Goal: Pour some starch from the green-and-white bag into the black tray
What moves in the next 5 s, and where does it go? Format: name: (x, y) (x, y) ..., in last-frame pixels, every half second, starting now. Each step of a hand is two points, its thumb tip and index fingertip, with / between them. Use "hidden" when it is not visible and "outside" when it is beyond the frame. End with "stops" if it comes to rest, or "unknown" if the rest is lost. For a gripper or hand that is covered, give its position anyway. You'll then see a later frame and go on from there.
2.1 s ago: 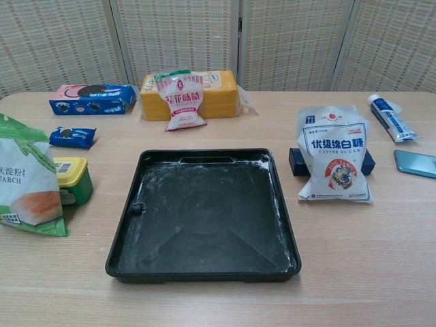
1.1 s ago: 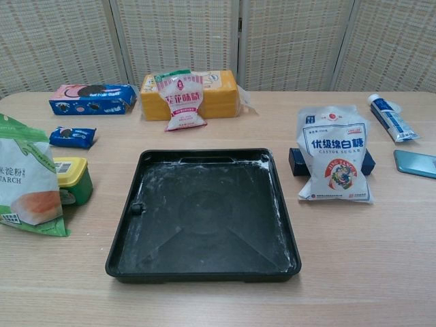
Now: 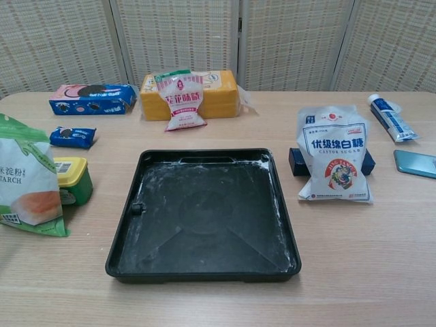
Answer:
green-and-white starch bag: (15, 174) (15, 175) (17, 176) (23, 181) (25, 183) (24, 185) (22, 187) stops
five-fingered robot hand: outside outside (12, 224)/(0, 180) (25, 223)/(0, 177) (17, 223)/(0, 176) (3, 225)/(0, 176) outside (10, 228)/(0, 174) (18, 233)/(5, 172) (25, 233)/(11, 174) (27, 234)/(10, 177)

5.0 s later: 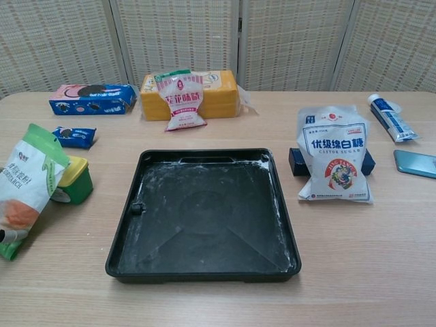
green-and-white starch bag: (21, 188) (18, 192) (13, 199) (6, 184) (14, 162) (52, 141) (91, 126) (126, 134) (135, 139) (141, 144) (149, 154)
five-fingered robot hand: (27, 234)/(10, 177) (22, 236)/(7, 189) (13, 229)/(5, 196) (4, 216)/(0, 179) (10, 197)/(4, 155) (38, 176)/(33, 128) (70, 160)/(75, 107) (102, 169)/(111, 122) (107, 171)/(123, 127) (113, 174)/(131, 132) (119, 183)/(138, 143)

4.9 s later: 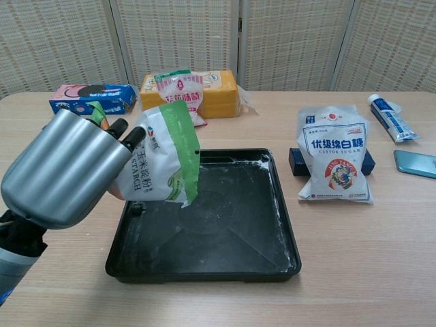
green-and-white starch bag: (149, 155) (158, 166) (166, 176) (151, 155) (108, 142) (49, 164) (23, 184) (35, 200) (41, 201) (42, 202) (42, 206)
five-fingered robot hand: (119, 184)/(138, 144) (127, 193)/(150, 157) (135, 203)/(161, 168) (123, 185)/(143, 145) (88, 179)/(93, 128) (46, 195)/(34, 151) (23, 214)/(12, 176) (39, 230)/(26, 192) (38, 233)/(32, 191) (29, 235)/(28, 189) outside

